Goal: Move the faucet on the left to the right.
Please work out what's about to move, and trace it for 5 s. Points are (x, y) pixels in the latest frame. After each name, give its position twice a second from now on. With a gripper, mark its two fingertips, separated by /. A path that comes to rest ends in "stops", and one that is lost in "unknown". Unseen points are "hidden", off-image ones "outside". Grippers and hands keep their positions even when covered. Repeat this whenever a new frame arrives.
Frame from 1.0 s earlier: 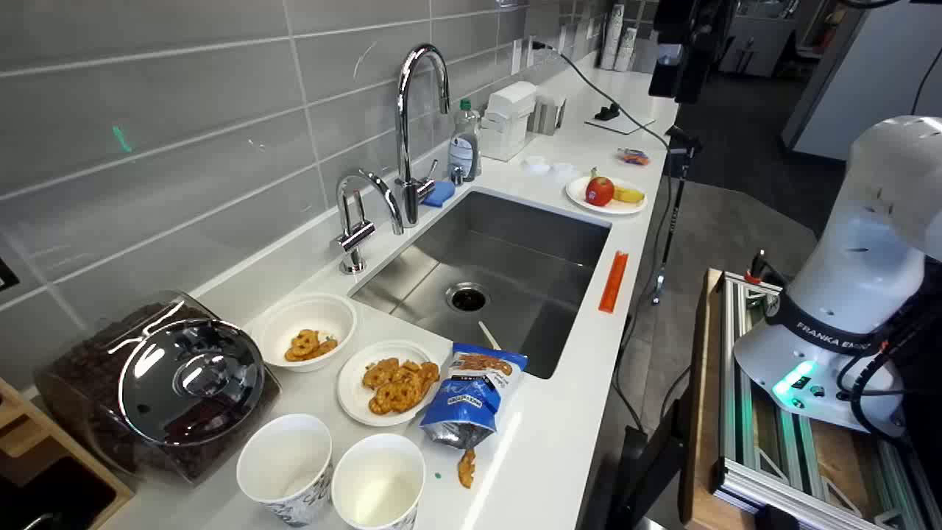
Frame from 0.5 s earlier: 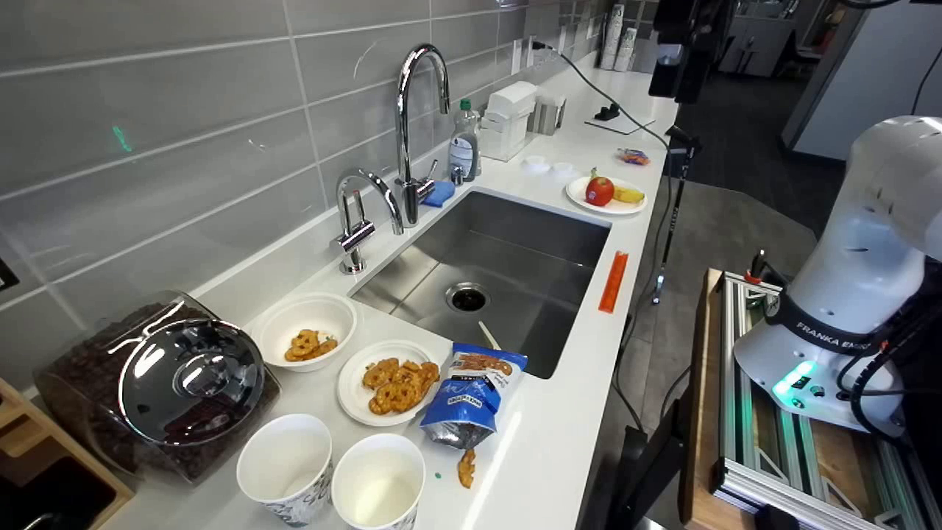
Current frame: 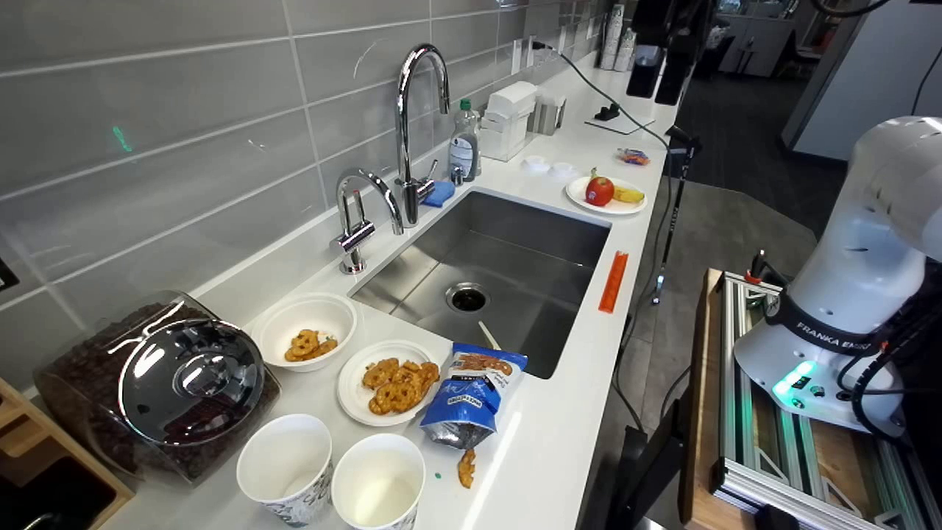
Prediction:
gripper: (661, 106)/(636, 101) (550, 138)/(523, 139) (445, 153)/(439, 155) (394, 161)/(394, 161) (375, 179)/(375, 179) (372, 191)/(371, 192) (374, 187)/(373, 187) (379, 182)/(379, 182) (389, 176)/(389, 176) (396, 170)/(396, 170) (440, 186)/(437, 187)

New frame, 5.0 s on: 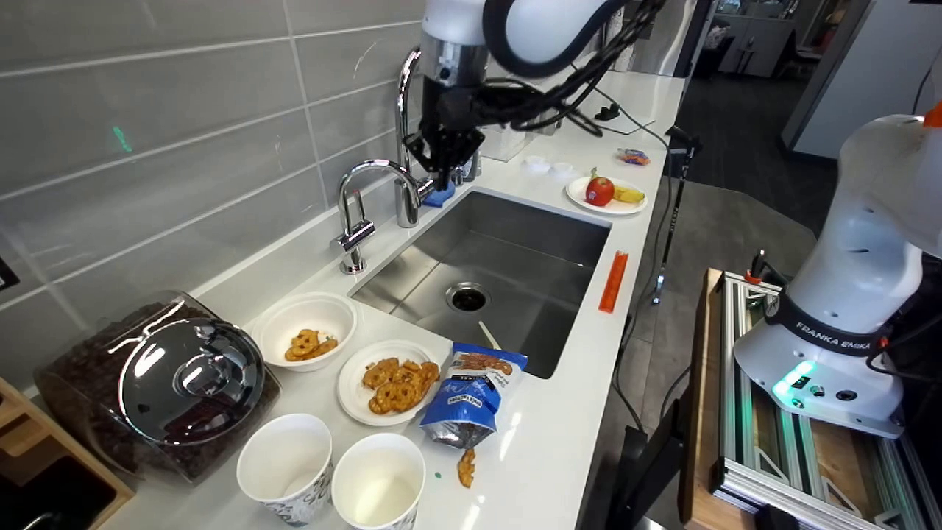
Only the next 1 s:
gripper: (440, 186)/(437, 187) (565, 127)/(537, 135) (628, 62)/(611, 73)

